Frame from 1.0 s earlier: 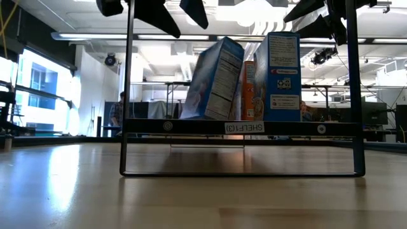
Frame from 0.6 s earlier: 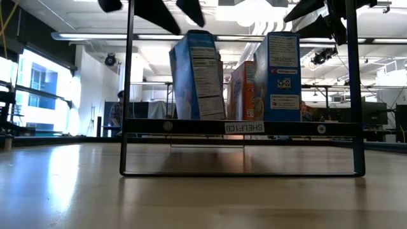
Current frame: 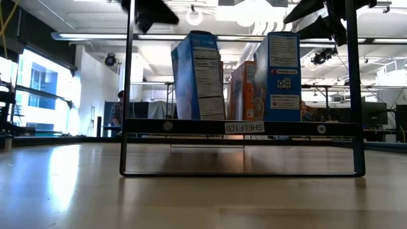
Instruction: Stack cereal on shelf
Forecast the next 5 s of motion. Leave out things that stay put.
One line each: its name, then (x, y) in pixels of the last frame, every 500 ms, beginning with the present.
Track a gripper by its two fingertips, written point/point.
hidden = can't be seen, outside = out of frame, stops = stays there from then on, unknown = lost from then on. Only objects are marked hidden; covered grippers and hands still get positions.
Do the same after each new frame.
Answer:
robot's left gripper: (179, 21)/(179, 21) (173, 61)/(173, 61) (182, 83)/(182, 83) (184, 91)/(184, 91) (186, 92)/(186, 92) (182, 100)/(182, 100) (185, 89)/(185, 89) (188, 89)/(188, 89) (168, 68)/(168, 68) outside outside
robot's right gripper: (283, 22)/(290, 37) (280, 28)/(287, 42) (280, 28)/(287, 42) (280, 28)/(287, 42) (280, 28)/(287, 42) (280, 28)/(287, 42) (280, 28)/(287, 42) (280, 28)/(287, 42) (284, 23)/(290, 39) (289, 21)/(290, 24) (287, 12)/(287, 12)

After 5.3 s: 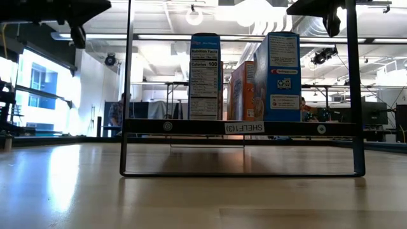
robot's left gripper: (113, 5)/(113, 5) (103, 12)/(103, 12) (107, 27)/(107, 27) (104, 25)/(104, 25) (104, 27)/(104, 27) (106, 31)/(106, 31) stops
robot's right gripper: (287, 12)/(287, 12) (287, 11)/(287, 11) (287, 10)/(287, 10) outside (323, 19)/(323, 19) (327, 47)/(327, 47) (326, 54)/(326, 54) stops

